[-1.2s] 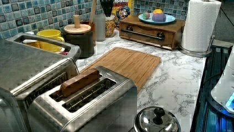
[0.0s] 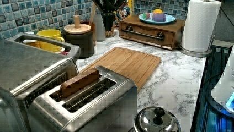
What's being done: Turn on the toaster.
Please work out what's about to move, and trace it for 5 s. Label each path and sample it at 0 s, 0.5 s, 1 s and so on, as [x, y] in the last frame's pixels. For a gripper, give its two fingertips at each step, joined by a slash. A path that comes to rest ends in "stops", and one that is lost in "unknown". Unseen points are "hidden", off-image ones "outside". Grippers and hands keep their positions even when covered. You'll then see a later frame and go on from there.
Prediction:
brown wooden toast slice: [80, 87] [80, 87] [80, 87] [80, 87] [80, 87] [80, 87] [80, 87] [80, 87] [81, 92] [81, 91] [80, 86]
black robot gripper: [107, 31]/[110, 31] [112, 43]/[114, 43] [116, 55]/[119, 55] [120, 64]/[123, 65] [125, 73]/[128, 74] [129, 81]/[131, 83] [131, 85]/[133, 86] [133, 88]/[135, 89] [137, 97]/[140, 97] [140, 101]/[143, 102] [142, 101]/[145, 101]

